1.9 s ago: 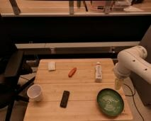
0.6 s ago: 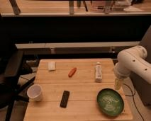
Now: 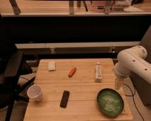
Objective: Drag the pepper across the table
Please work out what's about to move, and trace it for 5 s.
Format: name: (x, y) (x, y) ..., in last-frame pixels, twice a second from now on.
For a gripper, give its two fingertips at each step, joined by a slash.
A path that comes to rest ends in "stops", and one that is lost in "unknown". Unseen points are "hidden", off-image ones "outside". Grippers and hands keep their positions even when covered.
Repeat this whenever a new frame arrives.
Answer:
robot's right gripper: (116, 87)/(112, 70) (108, 83)/(103, 67) (105, 80)/(98, 64) (102, 77)/(94, 63) (100, 75)/(91, 61) (97, 72)/(88, 60) (95, 71)/(85, 59) (93, 70)/(82, 59) (91, 70)/(80, 59) (89, 71)/(79, 61) (88, 72)/(77, 63)

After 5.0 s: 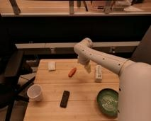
red pepper: (72, 72) (72, 72) (72, 72) (72, 72) (72, 72) (72, 72) (73, 73) (74, 74) (75, 76) (77, 78) (79, 78)
robot's right gripper: (88, 72)/(77, 63) (86, 72)/(75, 64) (85, 73)/(74, 65) (84, 73)/(73, 66) (83, 74)/(72, 68) (82, 74)/(71, 68) (82, 74)/(72, 68) (80, 73)/(75, 71) (79, 73)/(78, 73) (81, 74)/(80, 73) (83, 75)/(82, 74)

